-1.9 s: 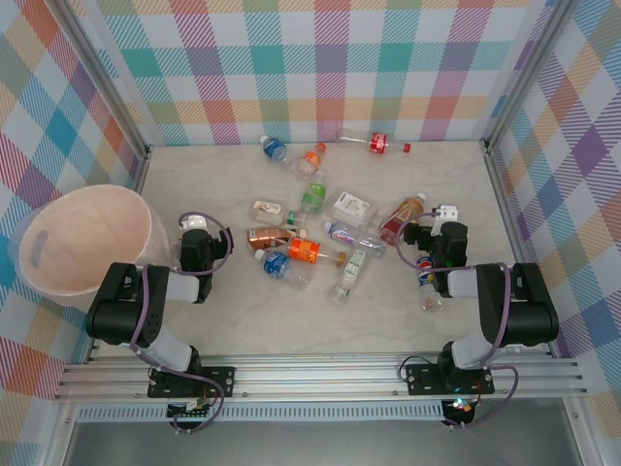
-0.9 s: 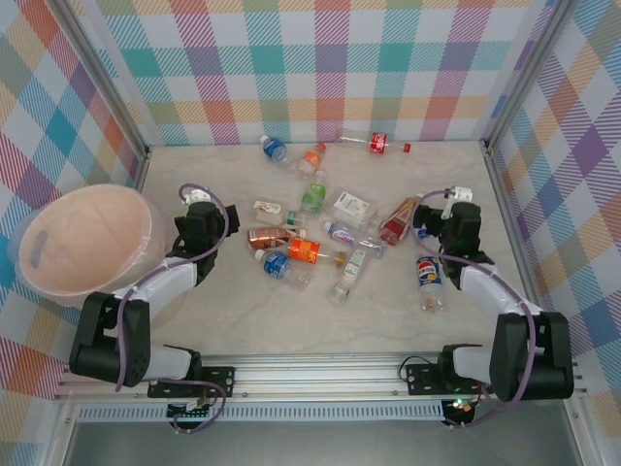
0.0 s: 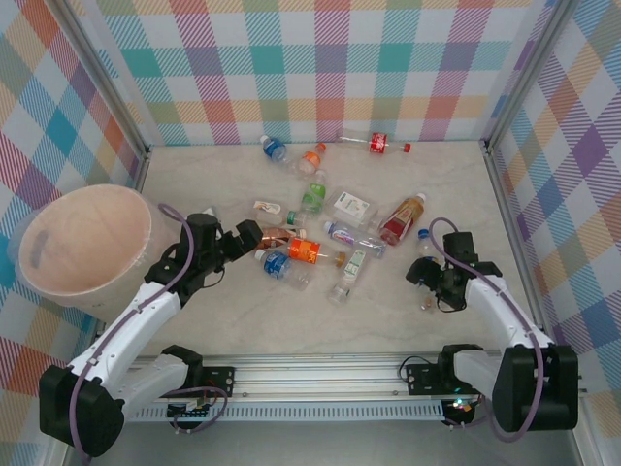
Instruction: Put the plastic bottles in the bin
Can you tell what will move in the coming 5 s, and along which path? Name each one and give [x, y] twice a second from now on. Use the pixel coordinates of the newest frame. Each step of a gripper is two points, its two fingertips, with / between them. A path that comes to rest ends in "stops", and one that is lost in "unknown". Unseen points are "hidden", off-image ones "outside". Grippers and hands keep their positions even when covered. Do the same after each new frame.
Pepsi bottle with blue cap: [428, 271] [418, 255] [408, 239] [354, 239] [329, 239] [251, 211] [150, 174] [91, 163] [115, 208] [120, 243] hidden
robot's left gripper: [230, 247]/[256, 231] [240, 258]/[267, 243] [269, 253]/[294, 244] [309, 237]/[334, 234] [313, 228]/[340, 222] [313, 219]/[331, 213] [182, 124]/[212, 116] [46, 166]/[78, 150] [91, 222]/[113, 204] [103, 229]/[128, 205] [98, 216]/[128, 185]
robot's right gripper: [414, 277]/[443, 295] [415, 281]/[436, 293] [402, 258]/[416, 265] [346, 259]/[355, 258] [325, 261]/[334, 257] [317, 253]/[332, 241] [340, 220]/[368, 203] [348, 215]/[380, 207] [340, 217]/[372, 208] [340, 220]/[372, 212] [367, 238]/[401, 243]

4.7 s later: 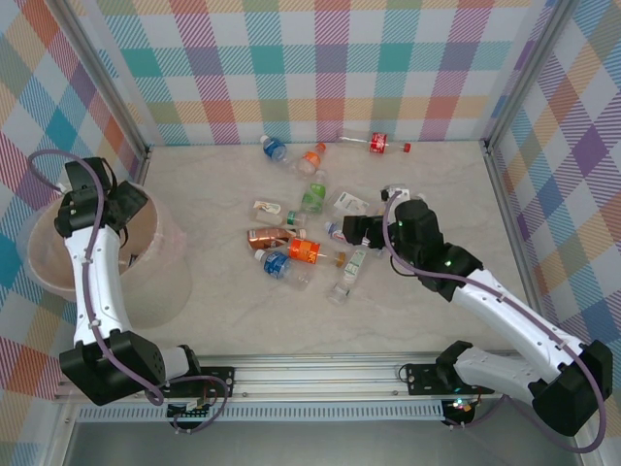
Pepsi bottle with blue cap: [117, 256] hidden hidden hidden hidden [115, 275] [115, 275] [115, 275] [115, 275] [115, 275] hidden
clear bottle with pale green label: [349, 275] [349, 275] [350, 275] [351, 276] [350, 267] [345, 242] [334, 220] [324, 216] [317, 217] [280, 209] [215, 182]
robot's left gripper: [101, 227]/[129, 201] [107, 204]/[134, 172] [153, 203]/[170, 177] [188, 224]/[201, 200] [200, 228]/[215, 206] [285, 238]/[316, 233] [311, 222]/[342, 231] [329, 219]/[347, 224] [318, 218]/[336, 222] [275, 210]/[297, 212] [204, 168]/[233, 168]
robot's right gripper: [348, 218]/[382, 215] [363, 252]/[395, 261] [347, 247]/[377, 261] [349, 254]/[373, 265] [357, 243]/[374, 251] [339, 211]/[356, 217] [328, 196]/[342, 201] [325, 190]/[341, 198] [332, 187]/[351, 201] [369, 195]/[391, 218] [377, 214]/[399, 239]

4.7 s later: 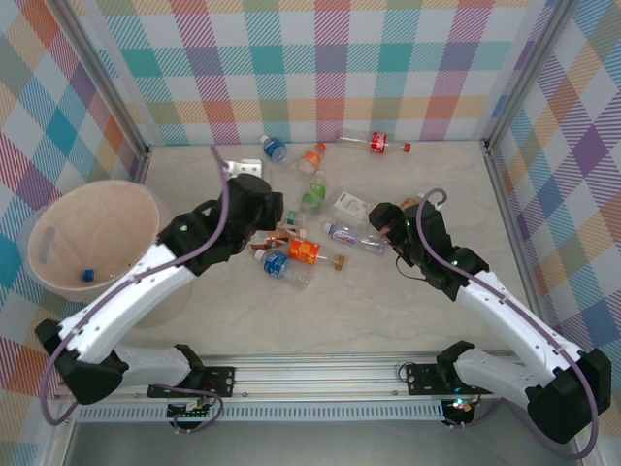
clear bottle with pale green label: [256, 204] [187, 167] [118, 195] [73, 221] [69, 235] [68, 233] hidden hidden hidden hidden hidden
robot's left gripper: [247, 195]/[272, 196] [176, 159]/[207, 159] [77, 182]/[105, 170] [56, 245]/[76, 227] [54, 268]/[79, 236] [73, 242]/[100, 204] [158, 189]/[192, 164] [247, 223]/[282, 207] [254, 260]/[283, 239] [259, 273]/[282, 255] [268, 267]/[285, 255]
robot's right gripper: [376, 213]/[399, 237] [372, 212]/[395, 236] [365, 209]/[388, 229] [360, 206]/[385, 224] [363, 211]/[389, 229] [360, 211]/[385, 225] [360, 217]/[384, 225] [370, 224]/[395, 236] [371, 226]/[397, 238] stops

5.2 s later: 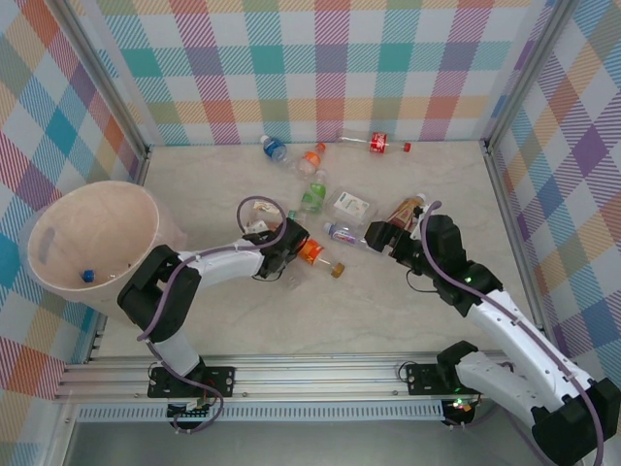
water bottle with blue label: [280, 265] [272, 209] [254, 151] [128, 163] hidden [118, 221] [127, 243] hidden hidden [129, 253] [129, 253]
robot's left gripper: [265, 260]/[282, 249] [265, 197]/[285, 187] [233, 129]/[259, 123] [102, 146]/[132, 134] [64, 207]/[89, 191] [89, 225]/[111, 207] [102, 224]/[131, 198] [126, 191]/[154, 163] [210, 168]/[234, 150] [277, 210]/[311, 201] [289, 241]/[324, 240]
robot's right gripper: [369, 230]/[395, 242] [369, 212]/[395, 224] [375, 206]/[401, 218] [375, 208]/[401, 221] [372, 209]/[398, 222] [360, 231]/[384, 247] [356, 238]/[379, 256] [355, 239]/[378, 257] [337, 243]/[362, 261] [346, 240]/[370, 262] [368, 237]/[392, 260]

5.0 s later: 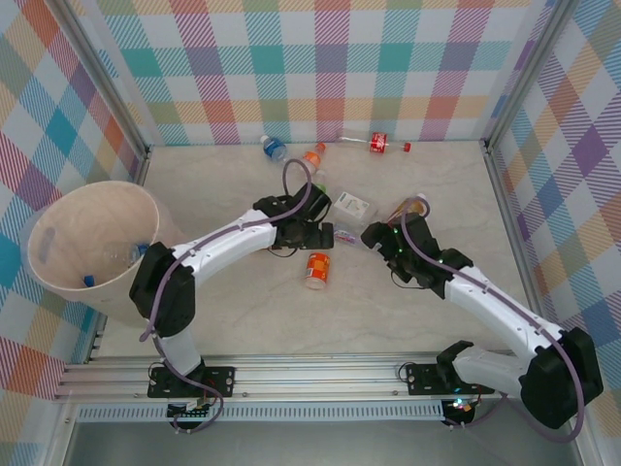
orange-label bottle with gold cap: [318, 262] [318, 262] [318, 252] [318, 241] [317, 231] [271, 194] [211, 171] [112, 186] [66, 221] [63, 235] [70, 246]
robot's left gripper: [289, 240]/[324, 240] [304, 258]/[334, 263] [305, 261]/[330, 265] [307, 255]/[326, 259] [307, 235]/[326, 237] [267, 198]/[288, 196] [199, 162]/[224, 158] [75, 185]/[104, 169] [51, 220]/[78, 202] [51, 258]/[72, 235] [55, 269]/[79, 237]
robot's right gripper: [368, 237]/[392, 260] [373, 238]/[397, 261] [376, 238]/[401, 260] [363, 233]/[392, 237] [351, 233]/[377, 227] [336, 234]/[361, 226] [338, 231]/[363, 224] [340, 228]/[366, 223] [339, 228]/[365, 224] [342, 228]/[368, 224] [344, 228]/[371, 225]

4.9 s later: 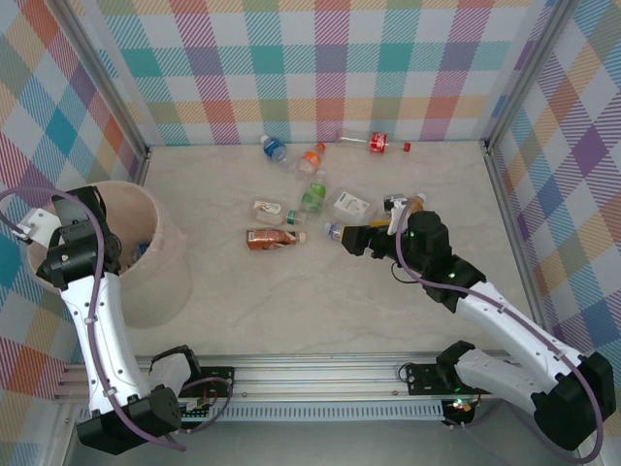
orange-label bottle with gold cap: [63, 243] [97, 261] [109, 267] [109, 267] [109, 267] hidden hidden [112, 275] stops
amber tea bottle with red label: [402, 219] [402, 219] [402, 219] [400, 219] [402, 222] [410, 225] [386, 216] [356, 205] [337, 204] [318, 204] [300, 205]
robot's left gripper: [53, 269]/[76, 239] [72, 258]/[104, 222] [104, 238]/[135, 206] [136, 219]/[161, 190] [146, 217]/[170, 190] [172, 212]/[194, 188] [216, 204]/[241, 184] [280, 210]/[308, 197] [300, 211]/[328, 197] [307, 209]/[327, 198] [298, 206]/[315, 195]
robot's right gripper: [343, 229]/[370, 225] [371, 222]/[402, 233] [383, 220]/[414, 236] [384, 217]/[412, 233] [386, 228]/[408, 241] [398, 237]/[418, 248] [381, 226]/[400, 233] [342, 236]/[358, 235] [315, 239]/[329, 234] [305, 236]/[318, 231] [306, 241]/[323, 229]

